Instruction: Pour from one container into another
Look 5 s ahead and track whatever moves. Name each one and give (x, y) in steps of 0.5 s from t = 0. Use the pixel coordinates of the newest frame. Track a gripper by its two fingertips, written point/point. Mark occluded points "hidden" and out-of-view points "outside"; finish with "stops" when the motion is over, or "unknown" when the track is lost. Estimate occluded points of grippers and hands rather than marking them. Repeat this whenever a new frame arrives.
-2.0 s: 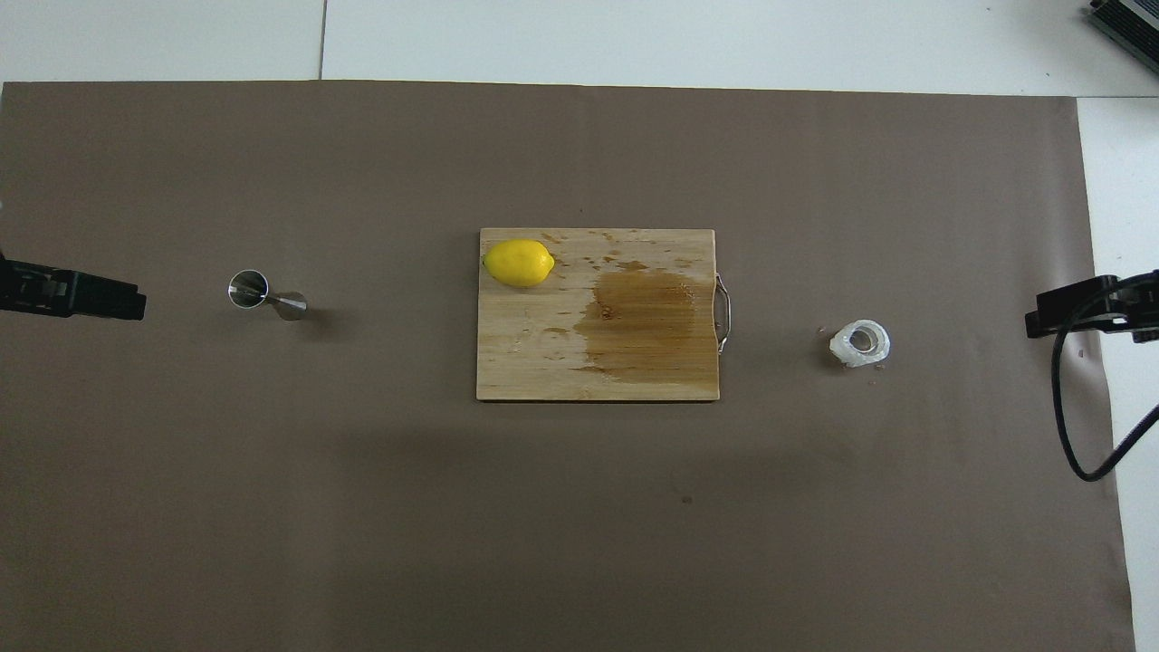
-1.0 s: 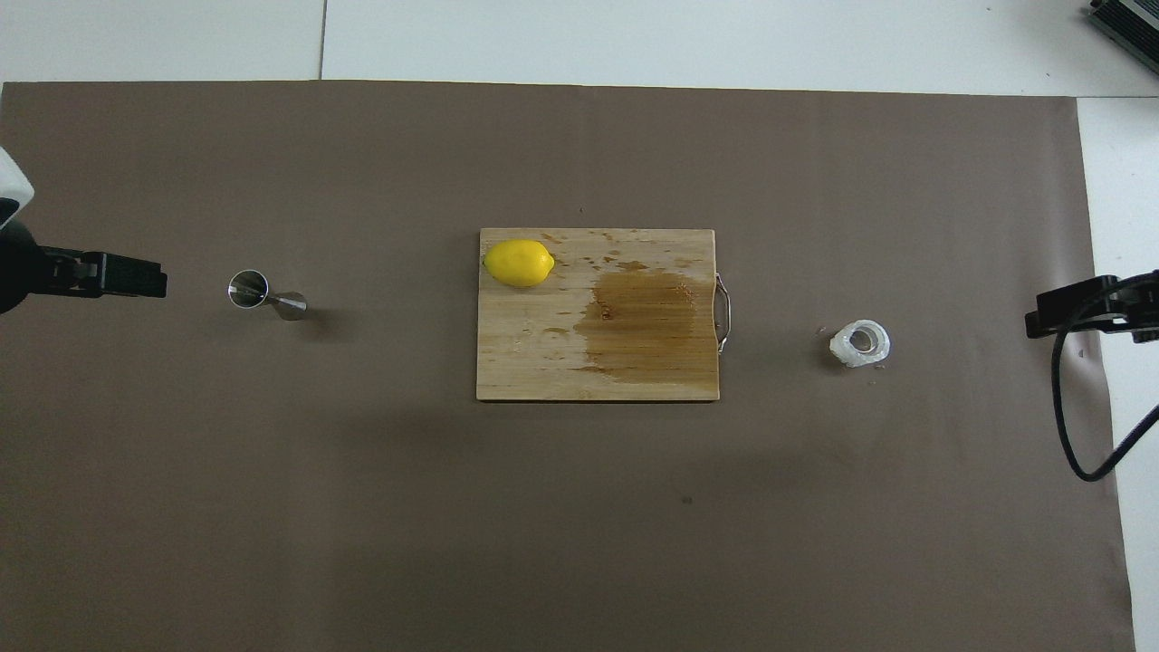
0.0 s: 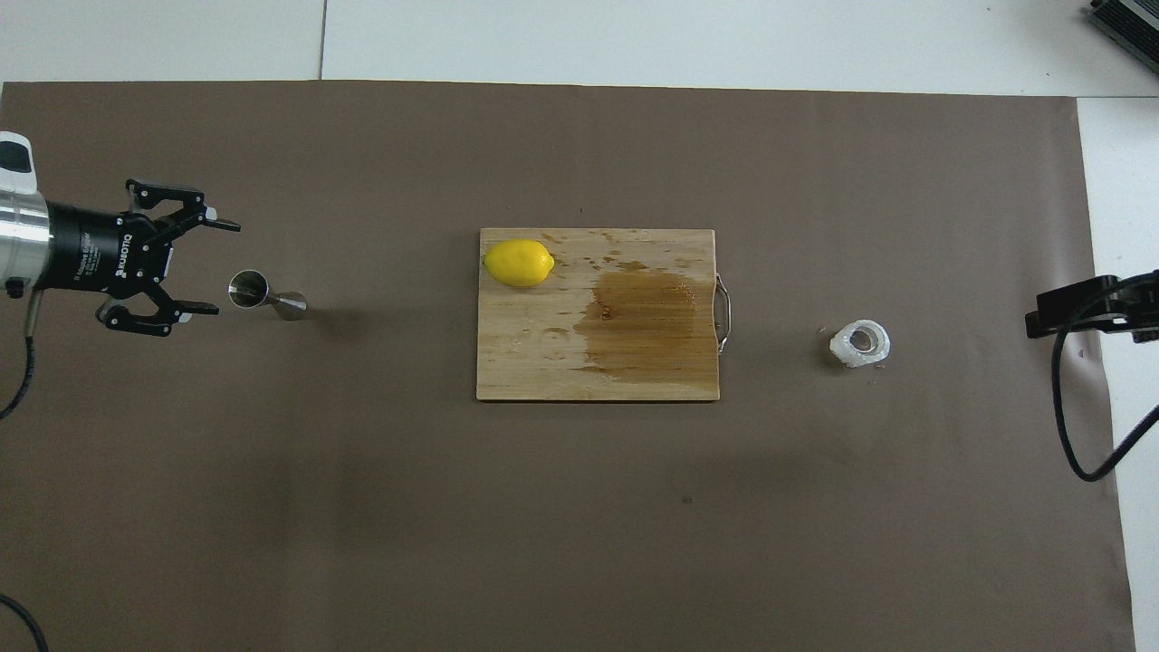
robot's left gripper: (230, 226)/(210, 302) (201, 229)/(228, 301) (199, 255)/(237, 314) (214, 257)/(255, 311) (221, 260)/(263, 312) (223, 266)/(264, 317) (229, 266)/(270, 317) (237, 274)/(274, 320) stops

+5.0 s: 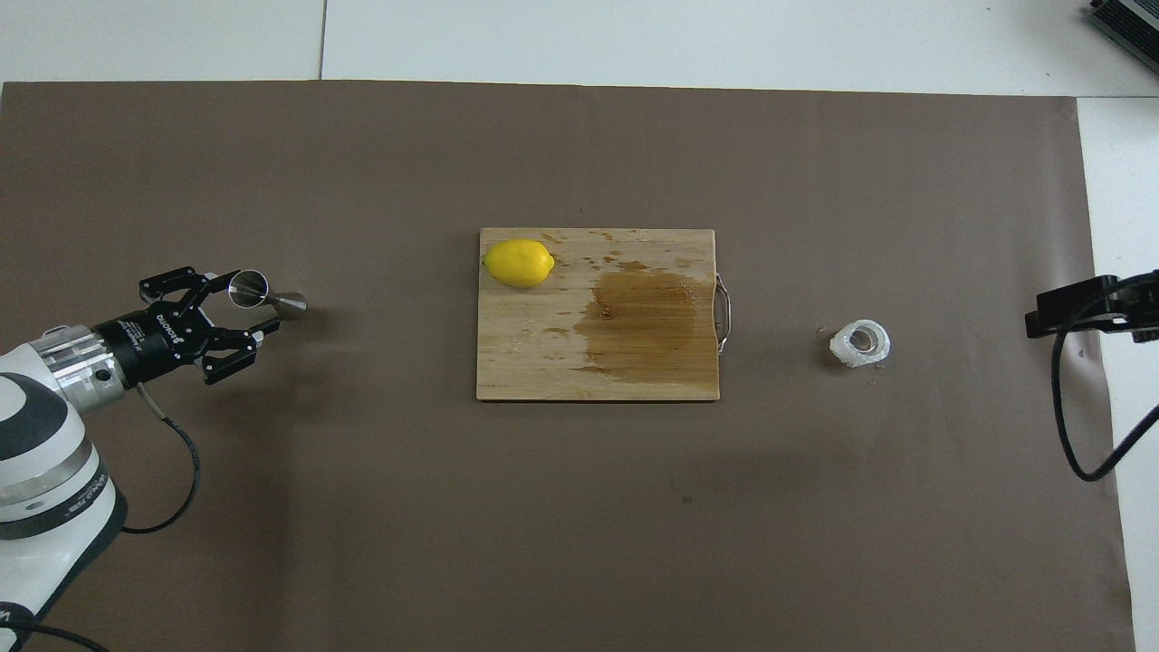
steel jigger: (264, 295) (264, 295) (264, 295) (265, 296) (267, 297) (271, 294) (312, 259) (440, 246) (583, 282) (665, 302) (661, 289)
robot's left gripper: (236, 273)/(271, 316) (233, 269)/(269, 313) (243, 267)/(279, 312) (242, 267)/(277, 311) (246, 269)/(275, 306) (251, 271)/(273, 300) (280, 230)/(303, 261) (421, 214)/(443, 248) (579, 251)/(607, 283) (668, 276)/(696, 304) (653, 262)/(682, 287)

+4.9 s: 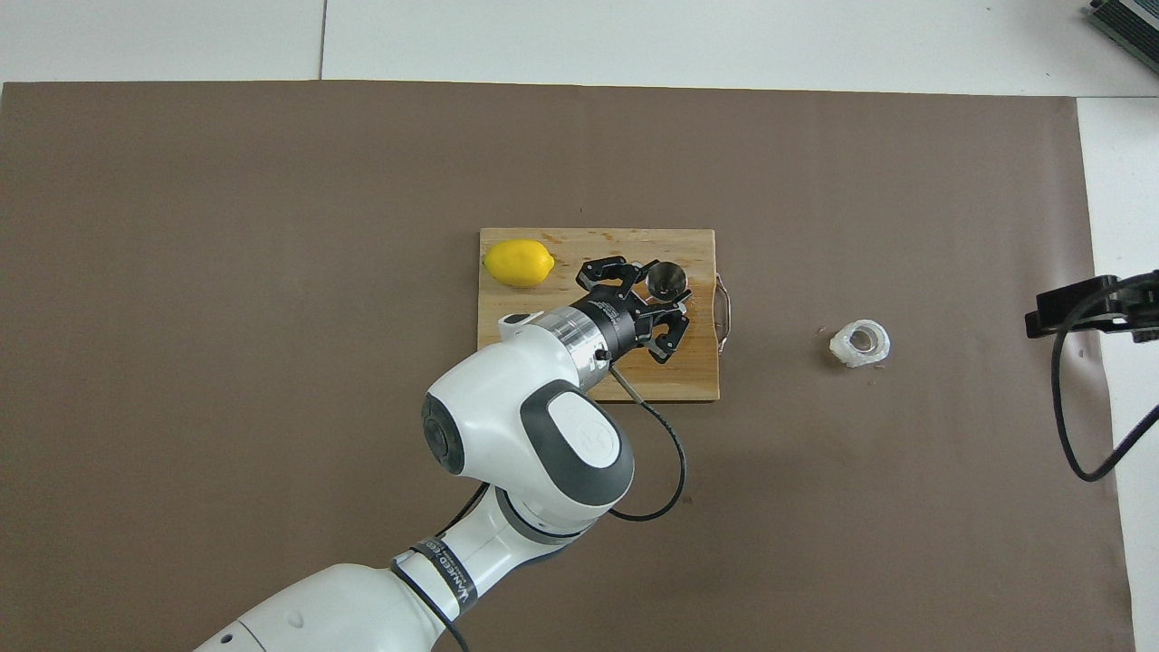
robot's left gripper: (656, 262)/(685, 288) (653, 272)/(682, 297) (653, 276)/(681, 301) (636, 268)/(689, 314) (650, 237)/(702, 295) (603, 200)/(618, 278) (520, 212)/(505, 288) (425, 198)/(380, 261) (295, 200)/(224, 235) (177, 189)/(87, 205) (150, 264)/(49, 259)
robot's right gripper: (1135, 330)/(1035, 326) (1135, 330)/(1036, 326) (1143, 331)/(1043, 325) (1127, 321)/(1033, 332) (1098, 307)/(1037, 357) (1031, 313)/(1015, 381) (959, 300)/(957, 366) (886, 313)/(887, 373) (859, 311)/(862, 371) (853, 320)/(855, 380) (839, 321)/(840, 360)

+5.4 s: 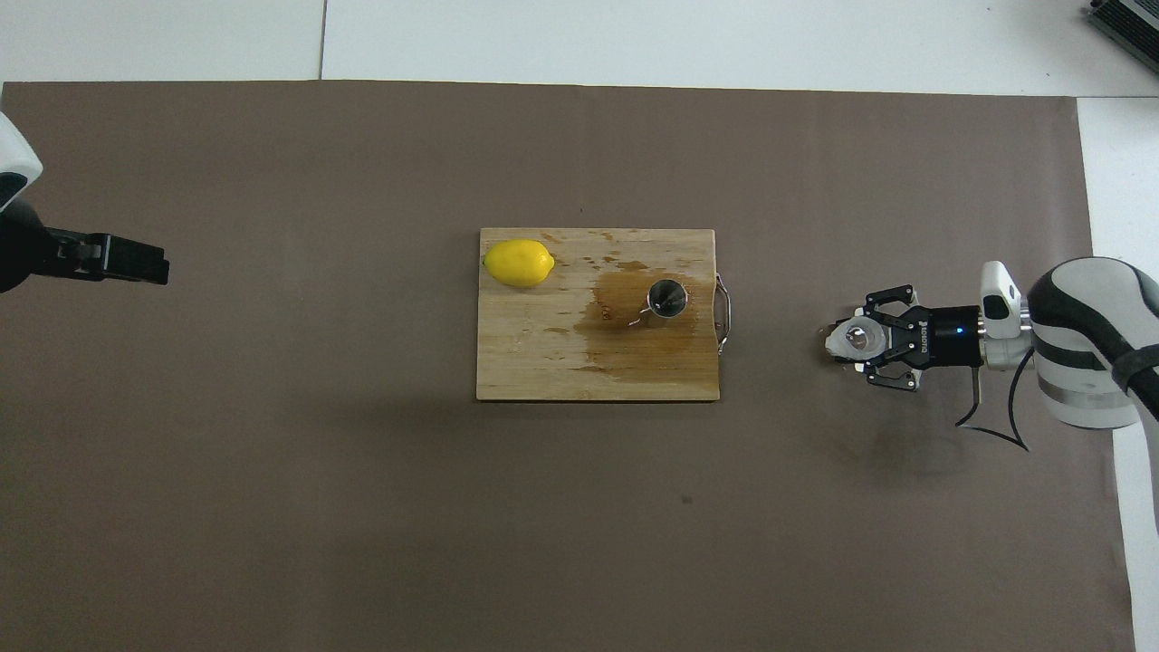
small clear glass cup: (857, 339) (821, 319) (773, 302) (733, 302) (733, 302) (715, 301) (707, 302) (706, 304) (706, 302) (705, 298) (702, 290)
robot's left gripper: (154, 268)/(53, 262) (136, 321)/(30, 315) (134, 316)/(29, 310) (137, 315)/(32, 309) (149, 315)/(45, 307) (131, 311)/(26, 306) (141, 307)/(39, 301) (142, 308)/(40, 302) (136, 314)/(32, 308) stops
robot's right gripper: (834, 324)/(834, 356) (799, 307)/(799, 339) (755, 293)/(751, 327) (726, 298)/(721, 332) (728, 295)/(722, 330) (718, 294)/(708, 329) (714, 294)/(705, 330) (718, 294)/(710, 330) (718, 292)/(709, 328) (717, 290)/(708, 326) (709, 280)/(700, 317)

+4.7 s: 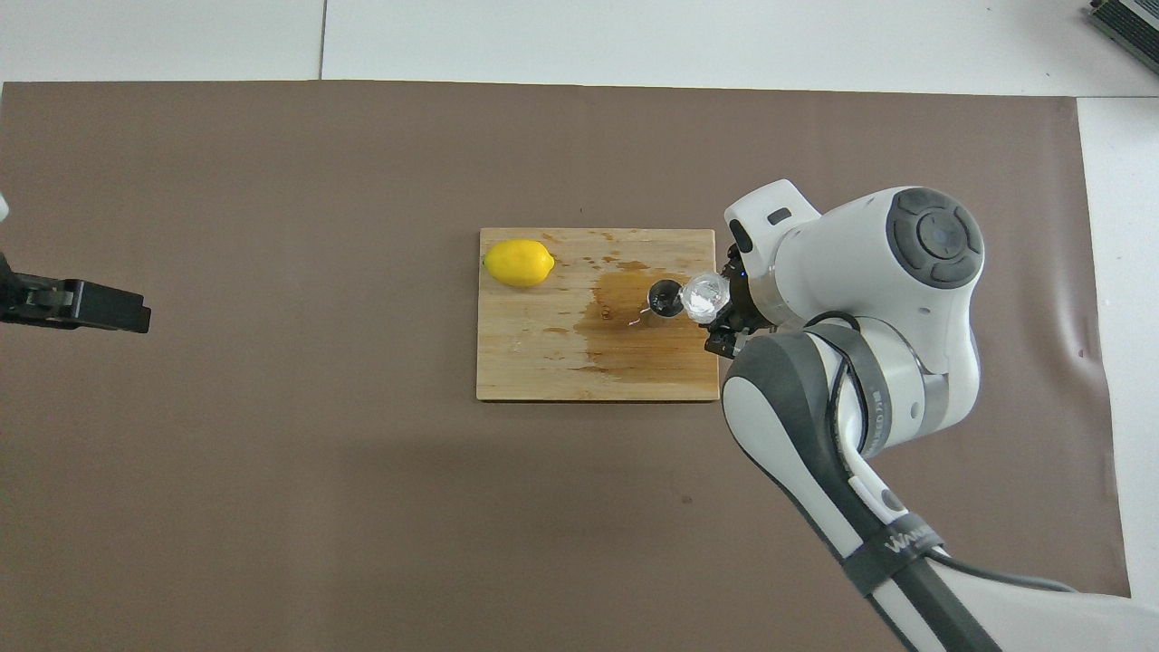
small clear glass cup: (704, 297) (703, 286) (718, 276) (756, 266) (834, 296) (860, 339) (866, 342) (861, 337) stops
robot's right gripper: (716, 287)/(707, 323) (706, 274)/(699, 311) (710, 264)/(705, 302) (743, 251)/(738, 289) (814, 281)/(813, 317) (837, 320)/(838, 354) (845, 326)/(846, 358) (838, 319)/(838, 351) (847, 297)/(847, 359) (894, 298)/(895, 367) (927, 313)/(910, 374)

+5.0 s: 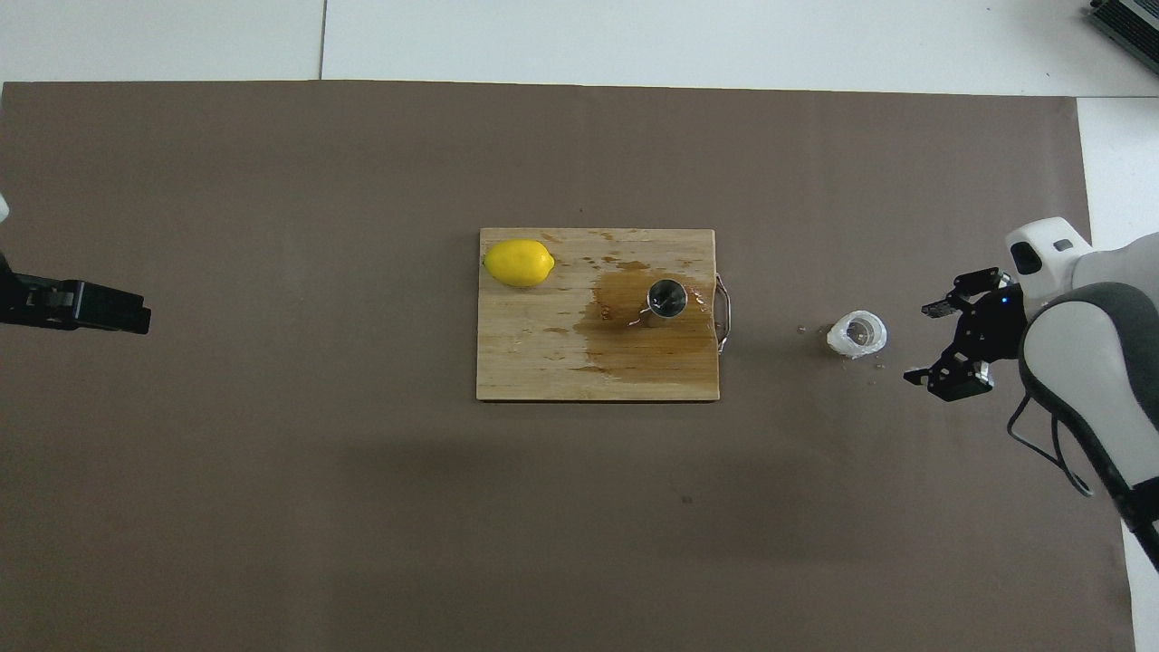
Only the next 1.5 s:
robot's right gripper: (927, 313)/(911, 374) (917, 321)/(875, 369) (934, 337)/(862, 352) (1102, 327)/(1009, 316)

